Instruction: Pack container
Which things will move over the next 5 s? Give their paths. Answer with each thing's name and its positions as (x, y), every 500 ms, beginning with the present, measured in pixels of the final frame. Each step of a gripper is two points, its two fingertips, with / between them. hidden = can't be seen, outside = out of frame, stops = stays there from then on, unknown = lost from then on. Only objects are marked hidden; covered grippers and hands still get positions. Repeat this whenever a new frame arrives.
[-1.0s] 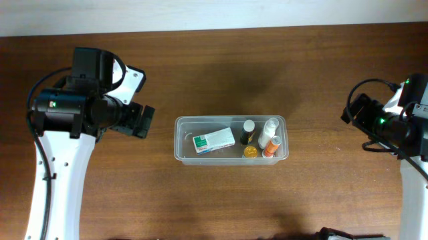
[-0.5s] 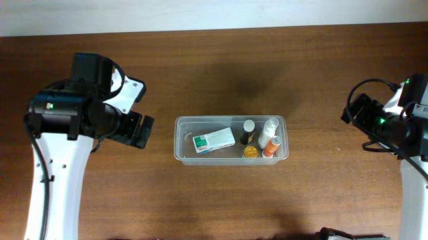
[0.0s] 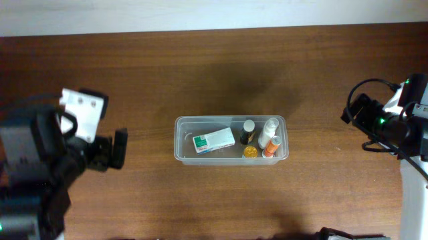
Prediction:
robot's left gripper: (82, 121)/(128, 132) (107, 156)/(146, 166) (126, 169)/(159, 179) stops
robot's right gripper: (346, 109)/(377, 131) (346, 109)/(377, 131) (346, 109)/(377, 131) (346, 109)/(377, 131) (346, 109)/(377, 131) (347, 111)/(378, 133) (344, 144)/(390, 148) (304, 166)/(339, 161) (297, 161)/(330, 155) stops

